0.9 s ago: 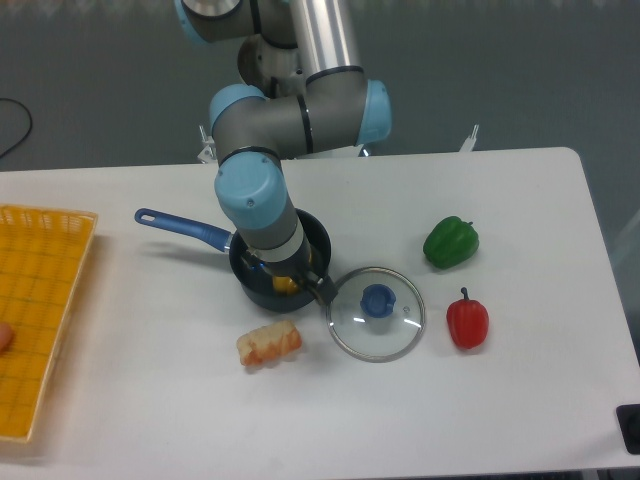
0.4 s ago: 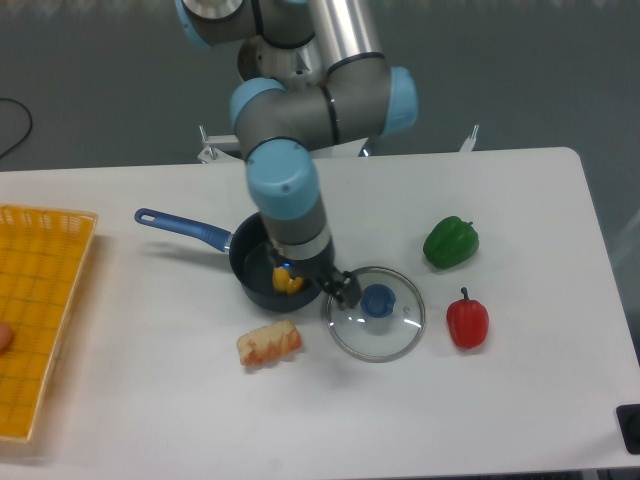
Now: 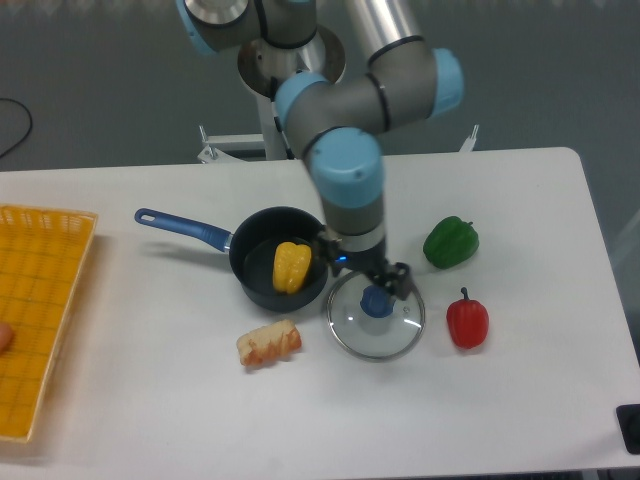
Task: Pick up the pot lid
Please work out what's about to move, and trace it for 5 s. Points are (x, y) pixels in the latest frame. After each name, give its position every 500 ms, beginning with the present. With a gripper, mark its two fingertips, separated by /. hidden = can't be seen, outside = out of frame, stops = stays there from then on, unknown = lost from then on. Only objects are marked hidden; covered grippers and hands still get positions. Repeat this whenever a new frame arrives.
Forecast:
gripper: (391, 297)/(341, 273) (442, 284)/(393, 258) (442, 290)/(395, 264) (432, 295)/(383, 277) (419, 305)/(369, 290) (409, 309)/(360, 294) (402, 311)/(353, 296) (400, 307)/(356, 294) (399, 308)/(360, 296) (394, 308)/(364, 299) (391, 309)/(368, 302)

